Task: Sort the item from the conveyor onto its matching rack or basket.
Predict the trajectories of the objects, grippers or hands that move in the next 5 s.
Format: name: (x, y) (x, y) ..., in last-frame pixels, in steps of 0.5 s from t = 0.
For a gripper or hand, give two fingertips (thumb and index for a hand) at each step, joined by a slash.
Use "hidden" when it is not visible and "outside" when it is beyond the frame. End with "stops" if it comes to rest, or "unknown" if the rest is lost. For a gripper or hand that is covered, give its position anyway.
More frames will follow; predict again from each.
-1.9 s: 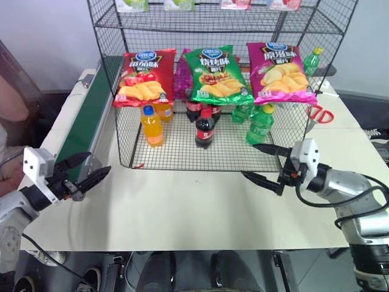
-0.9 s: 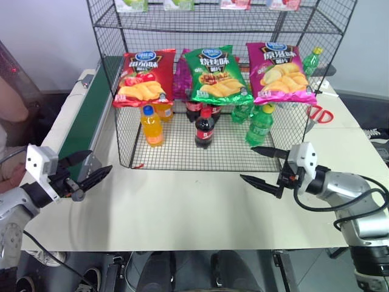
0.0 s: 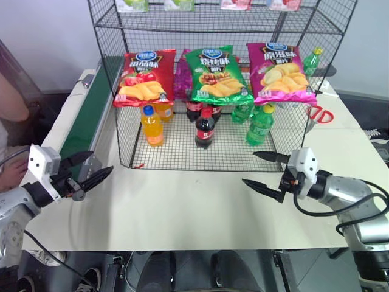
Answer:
green chip bag: (217, 76) (219, 76) (221, 77) (204, 82) (64, 62) (82, 39) (103, 64) (109, 74) (108, 77) (100, 88) (94, 101)
left gripper: (94, 151)/(114, 167) (95, 142)/(115, 158) (108, 142)/(125, 159) (111, 144)/(128, 160) (113, 144)/(129, 159) (115, 143)/(132, 159) (114, 144)/(130, 161) (106, 149)/(122, 166) (102, 150)/(119, 168) (91, 152)/(110, 173) (66, 153)/(88, 179)
right gripper: (252, 153)/(242, 179) (260, 152)/(249, 178) (270, 154)/(259, 181) (274, 155)/(263, 183) (274, 157)/(263, 186) (272, 158)/(261, 187) (262, 155)/(251, 183) (253, 151)/(243, 180) (247, 150)/(238, 179) (235, 154)/(228, 183) (224, 153)/(219, 184)
human hand: (18, 159)/(28, 162) (18, 33)/(35, 44) (164, 52)/(187, 57) (187, 33)/(199, 47) outside (72, 4)/(77, 5) (101, 54)/(110, 60) (99, 76)/(109, 80) (52, 82)/(63, 86) (26, 151)/(36, 155) (27, 148)/(39, 151)

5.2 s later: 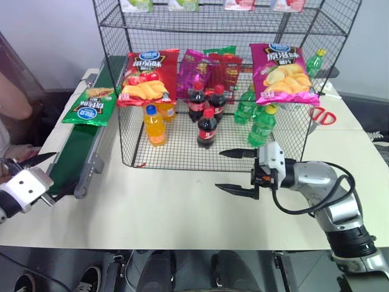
green chip bag: (92, 106) (87, 119) (81, 136) (73, 156) (68, 165) (71, 171) (99, 172) (141, 167) (160, 162) (170, 169) (188, 122)
left gripper: (57, 153)/(79, 181) (43, 158)/(63, 183) (44, 156)/(63, 182) (51, 158)/(65, 185) (60, 170)/(65, 183) (69, 174)/(69, 177) (90, 169)/(91, 173) (120, 163)/(126, 169) (141, 159)/(146, 162) (149, 161)/(153, 164) (127, 146)/(139, 160)
right gripper: (219, 153)/(215, 184) (216, 152)/(212, 184) (215, 152)/(211, 184) (215, 153)/(211, 185) (217, 153)/(212, 185) (219, 149)/(215, 180) (218, 152)/(219, 180) (214, 161)/(225, 185) (207, 163)/(205, 193) (192, 173)/(190, 177) (205, 135)/(203, 138)
human hand: (27, 146)/(40, 149) (29, 145)/(41, 148) (29, 146)/(40, 149) (28, 146)/(39, 149) (28, 147)/(39, 151) (25, 149)/(35, 153) outside outside (26, 148)/(36, 153) stops

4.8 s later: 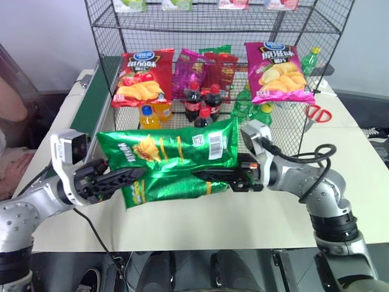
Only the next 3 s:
green chip bag: (171, 162) (214, 61) (223, 65) (224, 68) (215, 71) (214, 75) (214, 77)
left gripper: (132, 157)/(147, 170) (119, 130)/(127, 144) (122, 128)/(135, 144) (118, 129)/(135, 147) (118, 131)/(136, 150) (121, 137)/(138, 156) (107, 151)/(125, 168)
right gripper: (193, 170)/(191, 173) (222, 84)/(220, 87) (235, 73)/(233, 76) (233, 73)/(231, 77) (222, 67)/(210, 90) (222, 73)/(203, 103) (244, 119)/(229, 148)

